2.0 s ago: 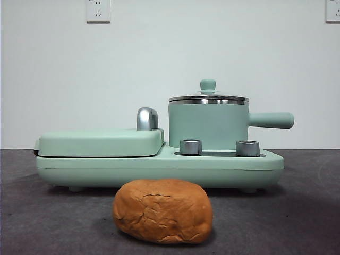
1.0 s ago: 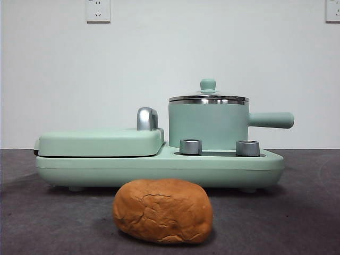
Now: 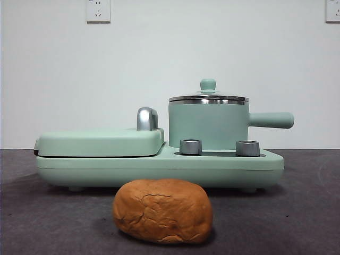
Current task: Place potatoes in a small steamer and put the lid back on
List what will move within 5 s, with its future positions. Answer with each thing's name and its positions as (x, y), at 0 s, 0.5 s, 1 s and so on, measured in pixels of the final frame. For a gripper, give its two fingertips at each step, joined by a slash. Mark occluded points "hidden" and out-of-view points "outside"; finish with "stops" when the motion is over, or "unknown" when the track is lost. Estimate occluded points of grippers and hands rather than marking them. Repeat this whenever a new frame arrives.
left gripper: outside (6, 8)/(8, 4) (44, 11)/(46, 6) (64, 6)/(68, 2) (110, 14)/(123, 6) (149, 46)/(166, 39) (181, 57)/(198, 50) (201, 68)/(218, 62) (202, 81)/(221, 76) (203, 87)/(221, 82) (213, 88)/(219, 85)
right gripper: outside (338, 21)/(339, 25) (320, 47)/(325, 52) (309, 47)/(324, 52) (302, 38)/(323, 45) (300, 36)/(323, 45) stops

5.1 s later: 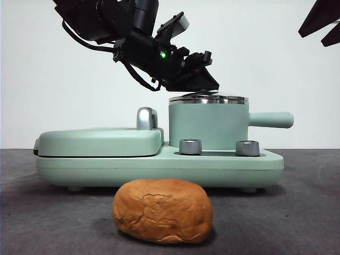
brown potato: (163, 211) (163, 211) (163, 211) (163, 211) (163, 211) (163, 211) (163, 211) (163, 211) (162, 212) (176, 183) (218, 78)
glass lid with green knob: (208, 95) (208, 95) (200, 70) (178, 46) (123, 34) (59, 28) (22, 27) (13, 28) (11, 29) (8, 30) (6, 30)
left gripper: (215, 88)/(219, 86) (215, 87)/(218, 85) (208, 61)/(211, 58) (185, 32)/(189, 30) (133, 13)/(138, 11) (67, 3)/(72, 2) (27, 0)/(32, 0) (18, 0)/(23, 0) (15, 0)/(20, 0) (12, 0)/(18, 0) (12, 0)/(17, 0)
right gripper: (300, 36)/(323, 45) (300, 36)/(323, 45) (300, 36)/(323, 45) (304, 40)/(326, 50) (301, 43)/(323, 53) (280, 48)/(298, 60) (231, 75)/(249, 88) (181, 133)/(206, 134) (151, 194)/(182, 180) (169, 191)/(202, 177) (208, 76)/(248, 70)

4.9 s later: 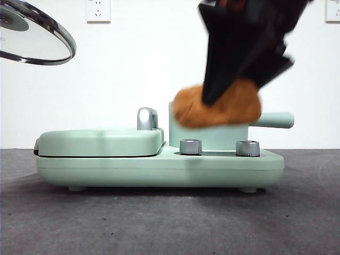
brown potato: (217, 104) (217, 34) (205, 58) (199, 88) hidden hidden hidden hidden hidden hidden hidden
glass lid with green knob: (6, 30) (6, 30) (6, 30) (6, 30) (6, 30) (6, 30) (8, 29) (13, 28) (41, 28) (94, 29) (142, 41)
left gripper: (12, 0)/(17, 0) (12, 0)/(17, 0) (12, 0)/(17, 0) (12, 0)/(17, 0) (12, 0)/(17, 0) (12, 0)/(17, 0) (13, 0)/(19, 0) (18, 0)/(23, 0) (49, 2)/(54, 1) (106, 7)/(110, 5) (151, 23)/(155, 21)
right gripper: (207, 103)/(250, 91) (206, 30)/(242, 33) (196, 56)/(223, 58) (191, 91)/(215, 90) (194, 114)/(212, 114) (196, 97)/(218, 100) (215, 27)/(242, 35) (251, 21)/(280, 32) (281, 13)/(312, 28) (302, 1)/(334, 14) (314, 9)/(339, 22)

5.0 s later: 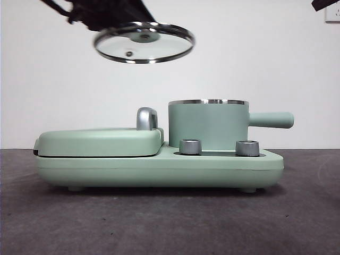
glass lid with green knob: (144, 42) (181, 54) (197, 73) (202, 88) (206, 91) (206, 93) stops
left gripper: (152, 24)/(157, 22) (188, 42)/(192, 40) (204, 64)/(207, 62) (209, 81)/(213, 78) (213, 83)/(217, 81) (214, 86)/(217, 84) (215, 87)/(218, 85) (215, 87)/(218, 85) (206, 88)/(220, 87) (195, 78)/(219, 76) (176, 59)/(199, 49)
right gripper: (314, 9)/(339, 22) (316, 11)/(339, 24) (317, 13)/(339, 26) (318, 14)/(339, 27) (319, 15)/(339, 28) (320, 16)/(339, 29) stops

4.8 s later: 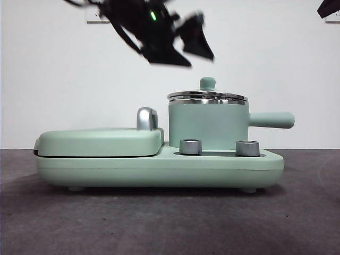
left gripper: (191, 65)/(214, 59) (158, 52)/(180, 38) (121, 52)/(145, 32) (77, 50)/(103, 26) (54, 43)/(69, 28) (51, 36)/(58, 27) (48, 32)/(52, 27) outside outside outside outside
right gripper: (320, 16)/(339, 29) (323, 20)/(339, 32) (326, 25)/(339, 37) (332, 33)/(339, 44) outside outside outside outside outside outside outside

